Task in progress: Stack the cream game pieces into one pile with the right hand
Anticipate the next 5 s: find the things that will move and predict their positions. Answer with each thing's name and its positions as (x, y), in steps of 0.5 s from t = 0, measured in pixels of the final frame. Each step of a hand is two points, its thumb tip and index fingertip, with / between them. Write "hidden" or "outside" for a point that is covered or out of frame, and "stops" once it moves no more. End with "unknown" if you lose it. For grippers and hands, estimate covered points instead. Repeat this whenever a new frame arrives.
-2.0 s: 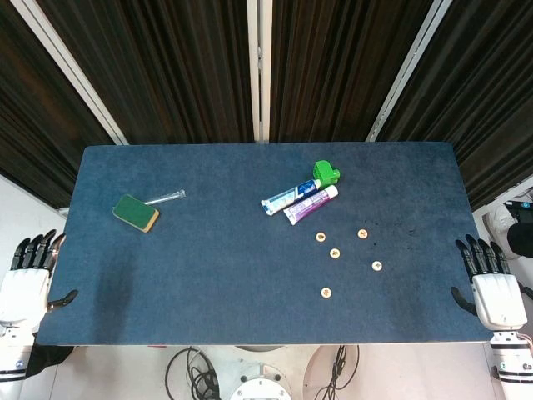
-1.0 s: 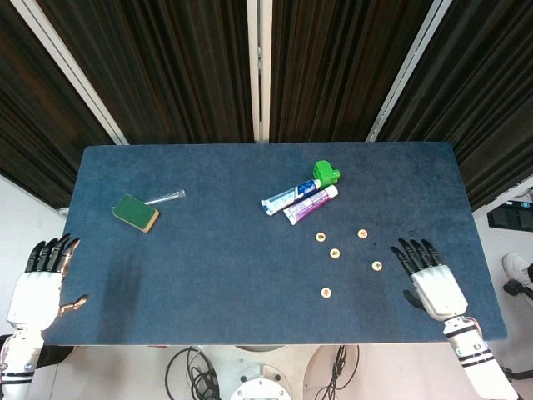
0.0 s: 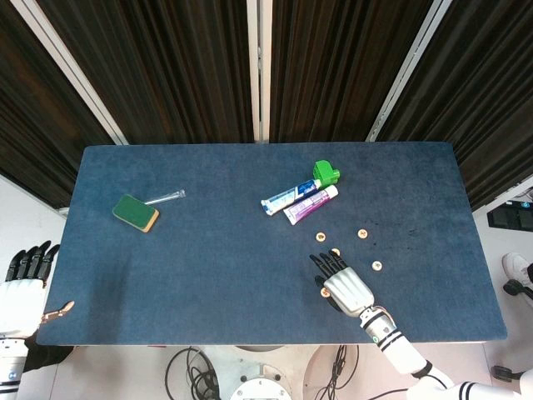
cream round game piece: (326, 292) (327, 288) (333, 268) (334, 255) stops
left robot hand: (73, 302)/(59, 245) (72, 304)/(58, 247) (72, 304)/(58, 247) (73, 304)/(59, 246) (73, 305)/(60, 248) (74, 306)/(61, 248) (73, 305)/(61, 247) (73, 304)/(60, 246) (65, 307)/(52, 250) (63, 307)/(48, 249) (63, 305)/(48, 247)
right robot hand: (325, 296)/(316, 278) (327, 292)/(321, 278) (333, 272)/(327, 258) (334, 260)/(329, 245) (336, 258)/(331, 243) (336, 258)/(331, 243) (336, 255)/(329, 238) (336, 241)/(328, 222) (332, 240)/(322, 219) (327, 240)/(319, 222) (324, 241)/(318, 226)

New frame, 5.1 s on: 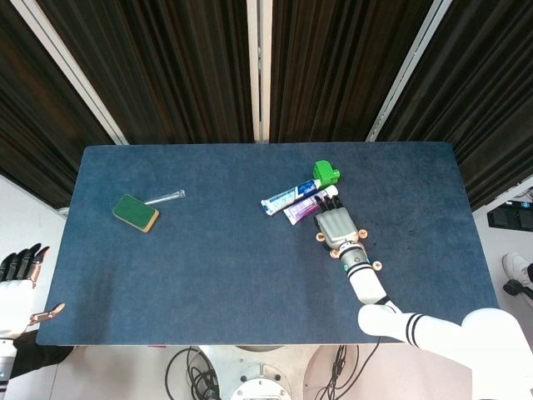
cream round game piece: (321, 237) (320, 236) (323, 234) (335, 238) (340, 250) stops
left robot hand: (63, 304)/(48, 247) (64, 304)/(49, 246) (66, 303)/(51, 245) (69, 303)/(57, 246) (72, 303)/(61, 246) stops
right robot hand: (324, 241)/(317, 227) (323, 241)/(318, 229) (324, 239)/(320, 227) (337, 242)/(332, 230) (342, 254)/(336, 240) (342, 255)/(334, 241) (340, 256)/(333, 242) (342, 259)/(333, 241) (345, 263)/(333, 241) (346, 263)/(335, 241) (359, 266)/(349, 244)

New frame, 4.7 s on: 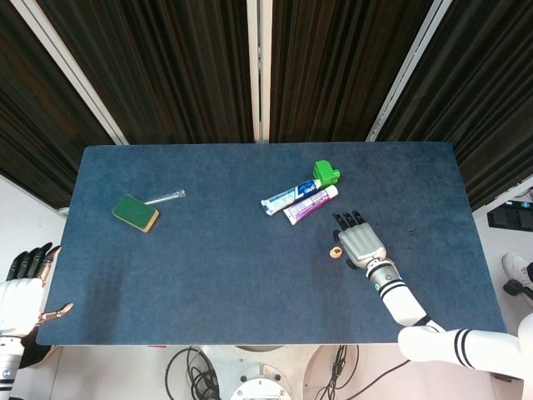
cream round game piece: hidden hidden (376, 266) (376, 266) (373, 262) (360, 254) (344, 249) (339, 250) stops
right robot hand: (346, 261)/(336, 239) (367, 269)/(358, 248) (381, 275)/(374, 254) (379, 273)/(375, 257) (375, 268)/(371, 253) (362, 260)/(358, 245) (345, 255)/(341, 241) (342, 256)/(337, 242) (341, 256)/(336, 240) (349, 252)/(342, 234) (370, 246)/(365, 228)

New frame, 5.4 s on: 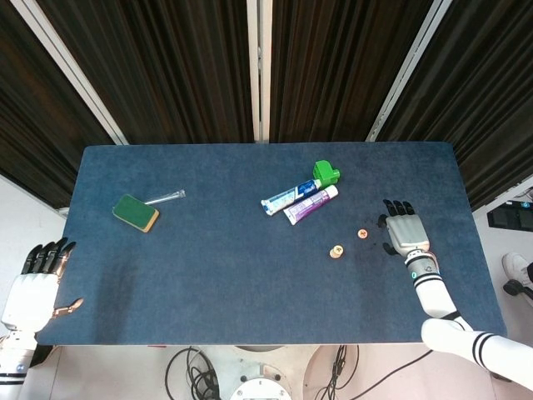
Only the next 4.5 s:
cream round game piece: (362, 234) (362, 234) (362, 234) (363, 234) (358, 234) (345, 238) (341, 245) (340, 249) stops
left robot hand: (82, 299)/(75, 242) (80, 301)/(72, 244) (78, 303)/(71, 246) (77, 304)/(68, 247) (77, 304)/(67, 247) (78, 305)/(68, 248) (78, 306)/(69, 249) (78, 307)/(69, 249) (76, 308)/(67, 250) (71, 312)/(62, 255)
right robot hand: (384, 244)/(380, 226) (371, 242)/(366, 223) (364, 241)/(361, 223) (363, 240)/(360, 226) (358, 239)/(355, 226) (346, 244)/(341, 230) (341, 252)/(336, 238) (340, 256)/(334, 242) (340, 256)/(333, 240) (341, 255)/(332, 234)

